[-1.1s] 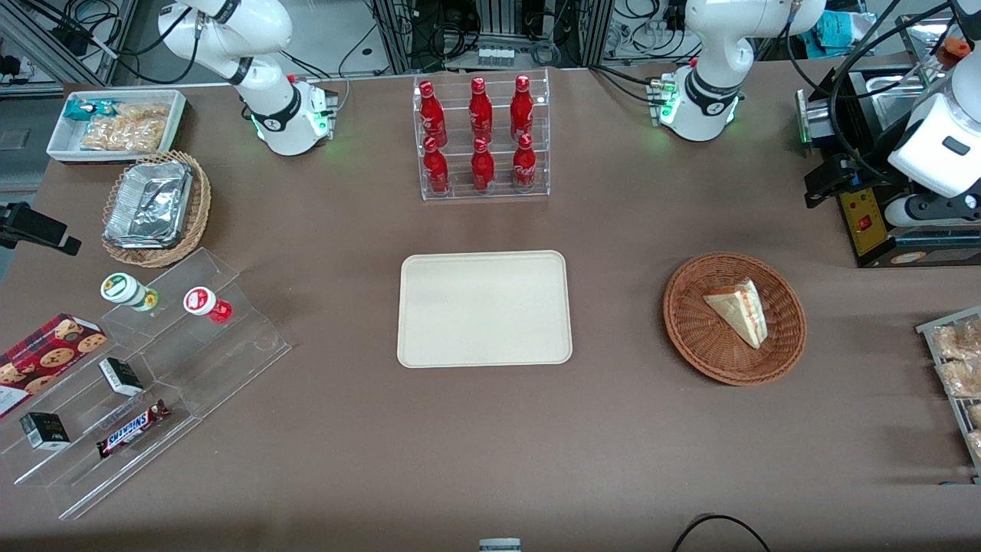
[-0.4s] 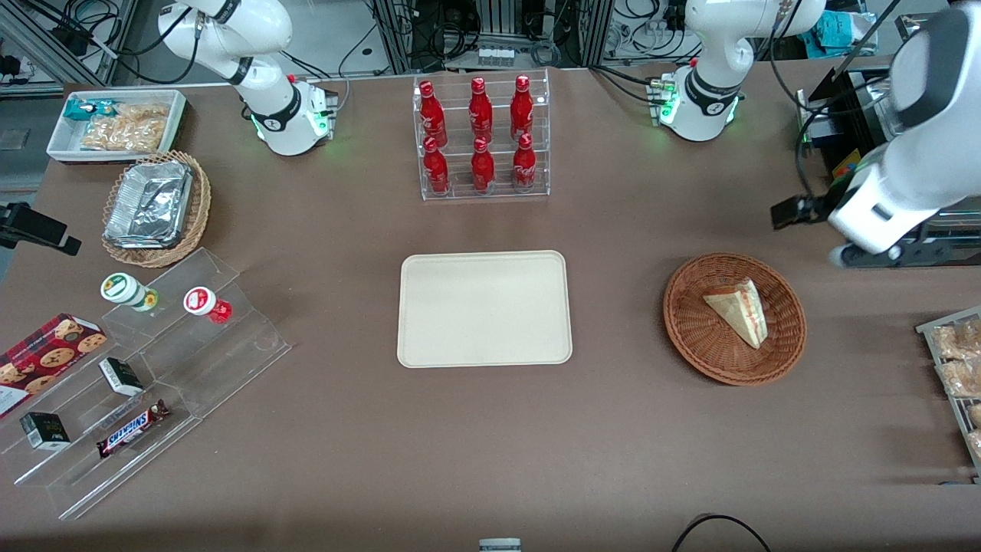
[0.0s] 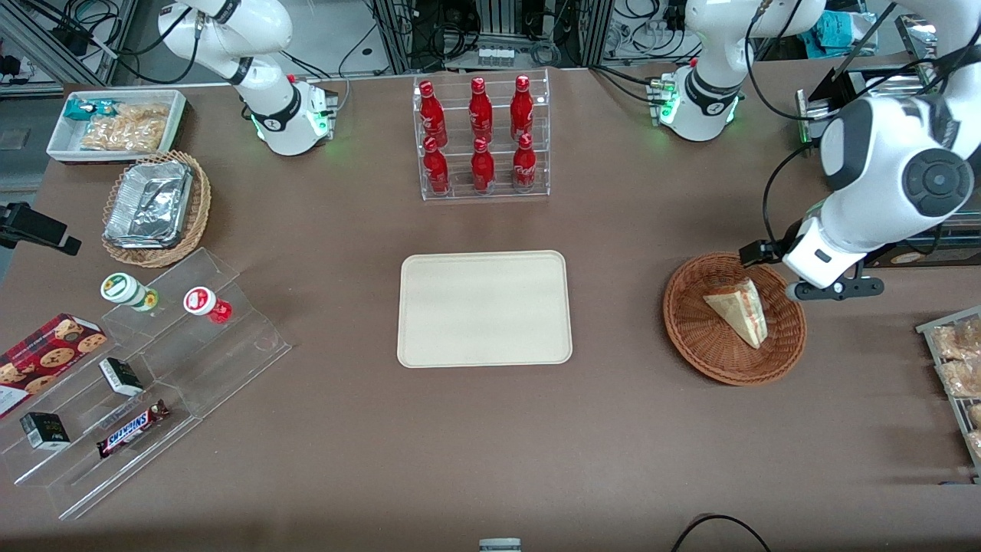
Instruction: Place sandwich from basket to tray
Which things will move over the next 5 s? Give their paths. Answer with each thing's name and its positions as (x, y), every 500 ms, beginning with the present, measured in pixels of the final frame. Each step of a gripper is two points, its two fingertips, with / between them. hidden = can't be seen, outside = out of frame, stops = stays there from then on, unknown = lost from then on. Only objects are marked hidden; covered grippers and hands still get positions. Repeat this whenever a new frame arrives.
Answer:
wedge sandwich: (740, 311) (740, 311) (740, 311) (739, 311) (710, 308) (626, 320) (537, 320) (493, 315) (481, 313) stops
gripper: (747, 264)/(795, 261) (747, 286)/(784, 267) (735, 311)/(759, 283) (732, 307)/(742, 295) (713, 289)/(718, 285) (624, 298)/(631, 297) (530, 302)/(537, 301) (489, 299)/(495, 298) (475, 296)/(489, 295) (477, 290)/(520, 282) (562, 293)/(607, 283)

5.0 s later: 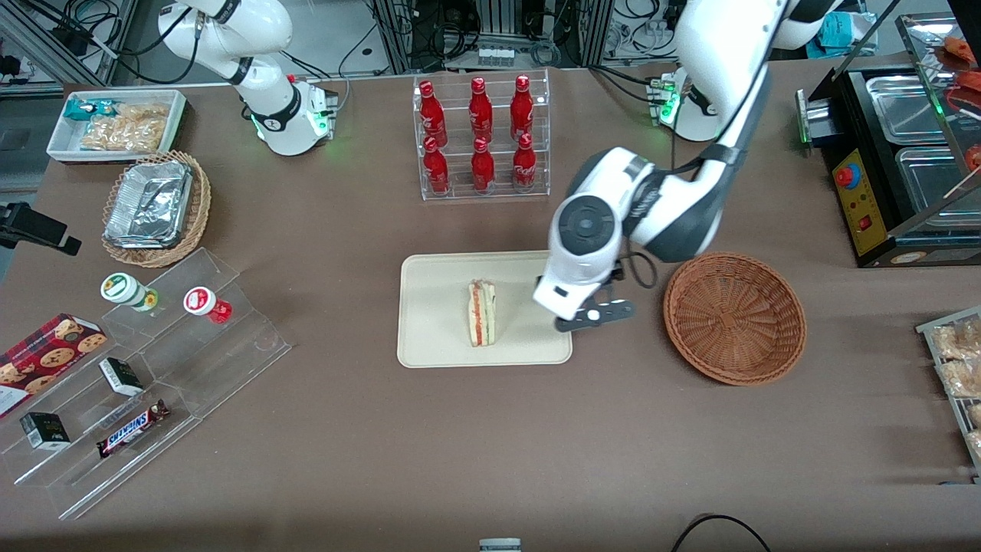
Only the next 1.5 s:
gripper: (557, 294)/(602, 283) (645, 269)/(696, 263) (729, 224)/(786, 222) (802, 209)/(864, 207)

